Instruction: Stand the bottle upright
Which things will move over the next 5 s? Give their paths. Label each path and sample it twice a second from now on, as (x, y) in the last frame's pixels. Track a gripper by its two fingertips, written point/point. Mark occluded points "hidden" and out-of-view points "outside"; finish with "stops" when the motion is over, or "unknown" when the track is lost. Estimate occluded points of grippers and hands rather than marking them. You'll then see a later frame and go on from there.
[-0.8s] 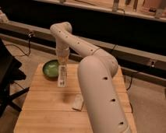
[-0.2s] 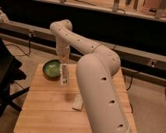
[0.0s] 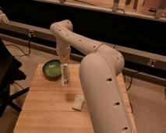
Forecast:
clear plastic bottle: (65, 74) (66, 75) (68, 74) (69, 73) (70, 72) (71, 69) (73, 67) (73, 69) (73, 70) (73, 69) (73, 66)
robot's right gripper: (66, 64)/(64, 64) (67, 64)/(65, 64) (70, 63)/(68, 63) (71, 62)/(69, 62) (72, 60)/(70, 60) (73, 58)/(71, 58) (73, 57)/(72, 57) (73, 59)/(72, 59) (75, 59)/(74, 59) (75, 58)/(74, 58) (74, 55)/(73, 55)

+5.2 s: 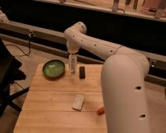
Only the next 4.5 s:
clear plastic bottle: (73, 64) (74, 62) (73, 62) (72, 60) (72, 58) (73, 59) (74, 60) (74, 61) stops
robot's right gripper: (74, 53)/(73, 53) (75, 52)/(74, 52) (74, 52)/(73, 52) (73, 51)/(72, 51) (72, 48)/(71, 48) (74, 47)/(73, 47) (74, 49)/(73, 49) (74, 50)/(73, 50) (76, 50)/(69, 51) (78, 50)/(67, 51)

